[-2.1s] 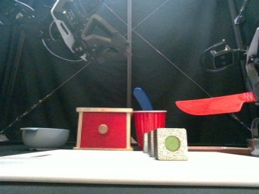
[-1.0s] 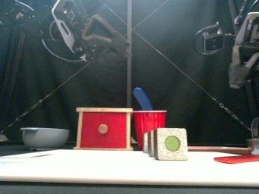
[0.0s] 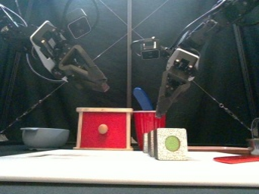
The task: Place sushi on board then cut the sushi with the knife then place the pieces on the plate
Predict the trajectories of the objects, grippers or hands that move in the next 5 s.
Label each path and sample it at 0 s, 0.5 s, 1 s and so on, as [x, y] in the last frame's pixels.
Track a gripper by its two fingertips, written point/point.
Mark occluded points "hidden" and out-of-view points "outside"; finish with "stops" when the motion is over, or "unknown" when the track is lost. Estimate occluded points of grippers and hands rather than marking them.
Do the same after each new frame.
sushi piece with red centre: [154, 143] [154, 143] [154, 143] [154, 143] [160, 121] [178, 117] [187, 125] [190, 142] [190, 145] stops
robot's left gripper: [101, 82]/[94, 69] [98, 85]/[91, 73] stops
robot's right gripper: [161, 103]/[159, 109] [152, 116]/[152, 119] [153, 125]/[154, 127] [157, 131]/[157, 132] [163, 110]/[163, 114] [190, 101]/[190, 105] [186, 121]/[188, 121] [185, 128]/[188, 128] [185, 93]/[184, 101] [175, 100]/[171, 109] [160, 111]/[159, 118]

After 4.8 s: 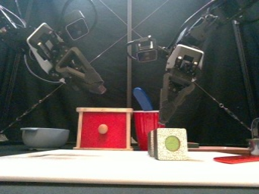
sushi piece with green centre: [159, 143] [159, 143] [161, 143] [182, 125] [198, 118] [206, 132] [209, 144] stops
robot's right gripper: [164, 107]/[162, 114] [159, 117]/[157, 122] [159, 129]/[158, 132] [175, 117]/[174, 119] [199, 107]/[199, 109] [203, 128]/[204, 127] [199, 124]/[202, 124] [191, 95]/[189, 104] [179, 93]/[174, 106] [166, 109]/[162, 118] [163, 126]/[159, 131]

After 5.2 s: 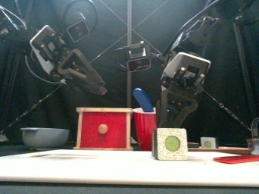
sushi piece with red centre: [166, 143] [192, 118] [204, 108] [212, 120] [221, 133] [229, 145] stops
red plastic cup: [150, 129] [149, 128] [161, 130] stops
blue plastic utensil: [148, 115] [155, 131] hidden hidden hidden hidden hidden hidden hidden hidden hidden
robot's left gripper: [99, 85]/[92, 73] [99, 85]/[93, 73] [99, 86]/[92, 75] [99, 86]/[92, 75] [99, 86]/[92, 75] [99, 86]/[92, 75] [99, 86]/[92, 75] [97, 87]/[90, 76] [54, 78]/[43, 66] [19, 98]/[6, 91] [14, 110]/[1, 105]
robot's right gripper: [164, 128]/[161, 131] [189, 108]/[187, 112] [200, 101]/[202, 105] [218, 121]/[221, 122] [216, 118]/[221, 121] [198, 70]/[191, 87] [181, 86]/[170, 102] [177, 104]/[163, 116] [185, 86]/[175, 95] [223, 97]/[212, 103] [245, 104]/[237, 107]

